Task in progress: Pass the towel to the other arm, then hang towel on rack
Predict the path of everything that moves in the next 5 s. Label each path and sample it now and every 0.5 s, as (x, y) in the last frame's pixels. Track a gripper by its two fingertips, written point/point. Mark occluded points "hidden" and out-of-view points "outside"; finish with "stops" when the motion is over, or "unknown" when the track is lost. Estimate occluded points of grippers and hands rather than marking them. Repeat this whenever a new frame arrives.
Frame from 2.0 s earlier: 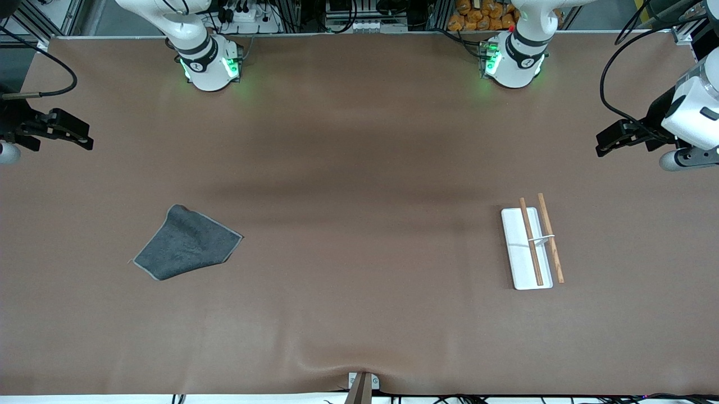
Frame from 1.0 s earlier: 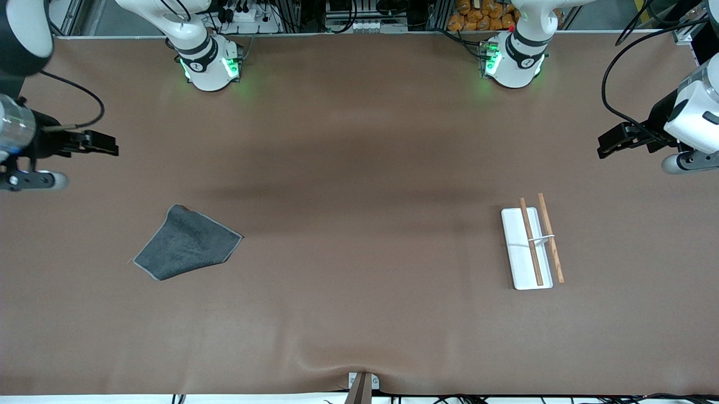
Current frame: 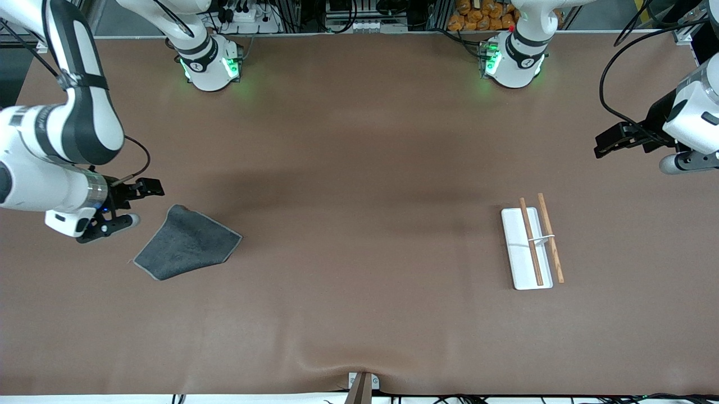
grey and purple towel: (188, 244) (188, 244) (188, 244) (188, 244) (189, 243) (192, 241) (216, 224) (255, 204) (266, 197) (297, 185) (342, 177)
robot's left gripper: (598, 154)/(642, 149) (597, 154)/(642, 149) (597, 154)/(641, 149) (597, 154)/(641, 149) (593, 153)/(636, 149) (591, 153)/(634, 149) (567, 153)/(607, 148) (523, 162)/(561, 152) (502, 168)/(537, 152) (483, 176)/(514, 155) (450, 190)/(471, 161)
robot's right gripper: (129, 205)/(160, 192) (146, 214)/(174, 199) (160, 226)/(183, 208) (161, 226)/(178, 212) (169, 221)/(173, 218) (175, 213)/(176, 212) (189, 199)/(190, 199) (237, 183)/(237, 183) (259, 176)/(259, 176) (291, 160)/(292, 161) (338, 153)/(338, 154)

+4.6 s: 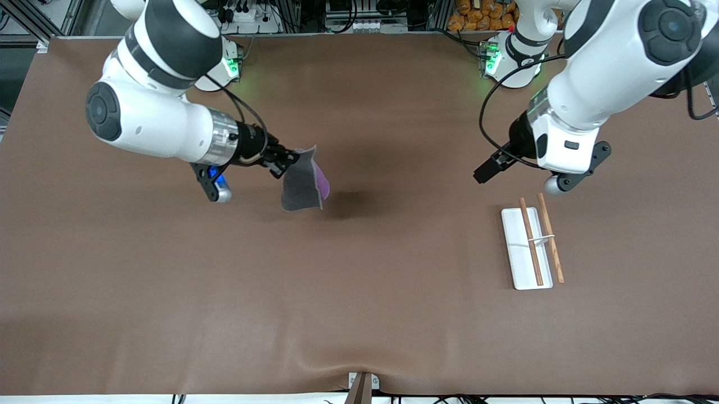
grey and purple towel: (304, 182) (351, 176) (366, 185) (374, 190) (373, 191) (372, 193) (372, 193) (372, 193) (372, 193) (397, 194) (435, 197)
robot's left gripper: (478, 178)/(507, 156) (442, 191)/(460, 161) (418, 193)/(431, 160) (414, 208)/(425, 174) (401, 206)/(407, 183) (396, 186)/(402, 167) (396, 184)/(401, 165) (394, 187)/(396, 173) (393, 181)/(393, 180) (394, 182)/(394, 181) (423, 188)/(424, 187)
robot's right gripper: (298, 156)/(298, 157) (344, 153)/(344, 153) (366, 161)/(366, 161) (379, 167)/(379, 168) (379, 168)/(379, 169) (379, 168)/(379, 169) (379, 168)/(379, 169) (379, 168)/(379, 169) (379, 168)/(379, 169) (378, 158)/(378, 178) (363, 144)/(367, 182)

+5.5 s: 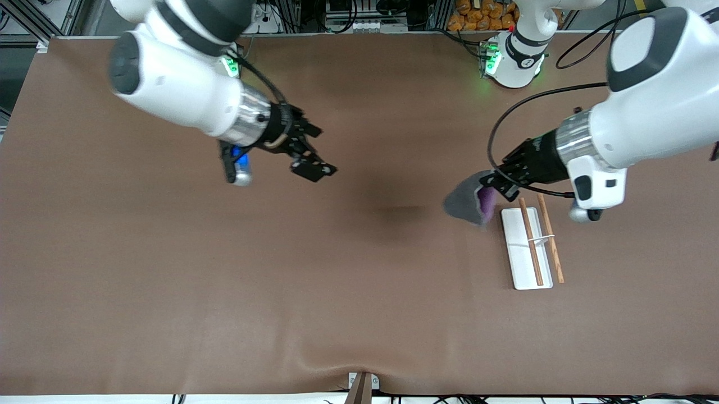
grey and purple towel: (471, 199) (478, 201) (509, 201) (525, 206) (540, 204) (521, 215) (516, 222) (489, 221) (511, 230) (528, 227) (538, 226)
robot's left gripper: (482, 182)/(483, 181) (496, 184)/(497, 184) (529, 184)/(529, 184) (554, 187)/(555, 187) (564, 186)/(565, 186) (526, 200)/(527, 200) (531, 206)/(531, 206) (511, 205)/(512, 206) (524, 213)/(524, 213) (570, 211)/(570, 211) (590, 211)/(591, 211)
robot's right gripper: (320, 135)/(333, 170) (236, 130)/(260, 158) (166, 125)/(205, 140) (110, 140)/(152, 145) (77, 149)/(118, 148) (74, 142)/(116, 140) (69, 144)/(112, 140) (65, 145)/(109, 142) stops

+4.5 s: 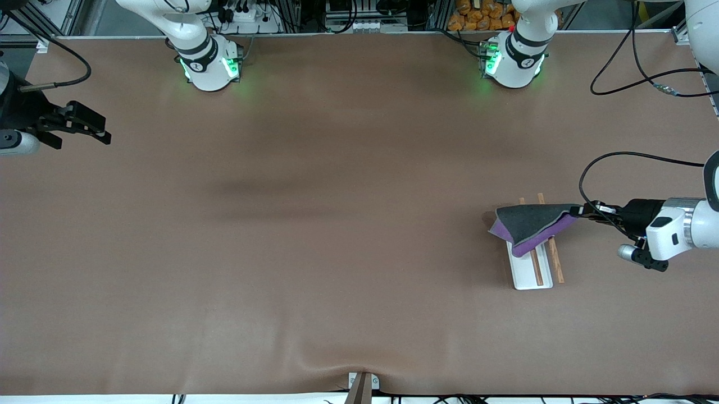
grey and purple towel: (529, 227) (538, 226) (540, 226) (546, 225) (541, 226) (534, 226) stops
robot's left gripper: (571, 211)/(571, 211) (591, 211)/(592, 211) (596, 210)/(597, 211) (605, 210)/(605, 210) (602, 209)/(605, 212) (609, 203)/(630, 220) (621, 188)/(656, 204) (622, 176)/(660, 180) (632, 174)/(671, 174) (641, 172)/(681, 171) (629, 167)/(672, 166)

